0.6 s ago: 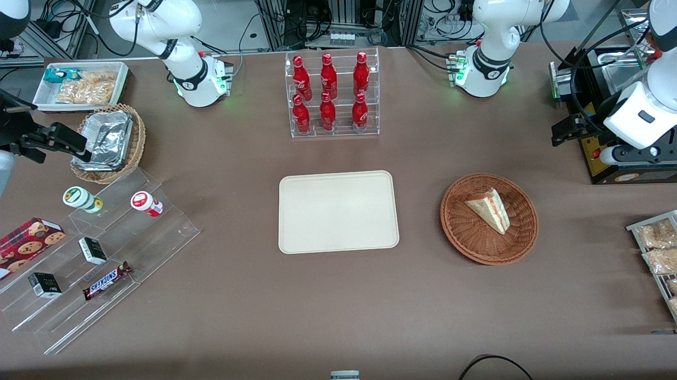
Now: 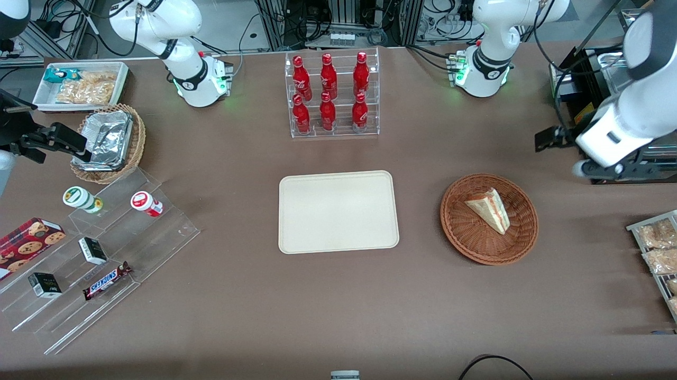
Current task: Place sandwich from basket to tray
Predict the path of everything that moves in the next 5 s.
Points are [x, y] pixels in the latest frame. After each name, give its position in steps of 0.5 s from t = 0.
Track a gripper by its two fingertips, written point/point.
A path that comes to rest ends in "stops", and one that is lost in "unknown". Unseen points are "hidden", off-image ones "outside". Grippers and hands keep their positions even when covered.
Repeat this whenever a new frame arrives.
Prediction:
triangular sandwich: [490, 209] [490, 209] [490, 209] [490, 209] [490, 209] [490, 209] [487, 209] [463, 209] [408, 217] [357, 215] [338, 212]
gripper: [538, 148]/[578, 150] [507, 184]/[541, 185] [491, 195]/[522, 190] [488, 200]/[512, 185] [485, 206]/[503, 186] [479, 211]/[494, 192] [486, 204]/[492, 198] [462, 198]/[467, 196] [403, 203]/[408, 202] [355, 202]/[360, 202] [336, 198]/[340, 198]

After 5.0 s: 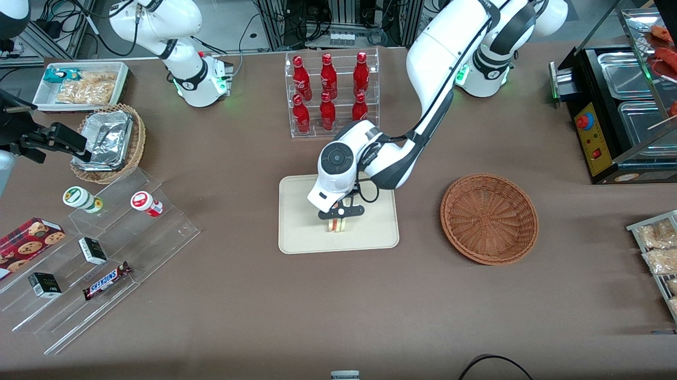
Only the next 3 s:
gripper: [336, 199]/[340, 198] [328, 202]/[346, 199] [330, 195]/[361, 189] [381, 198]/[412, 188] [433, 202]/[466, 192] [489, 182]/[525, 175] [525, 152]/[565, 152]

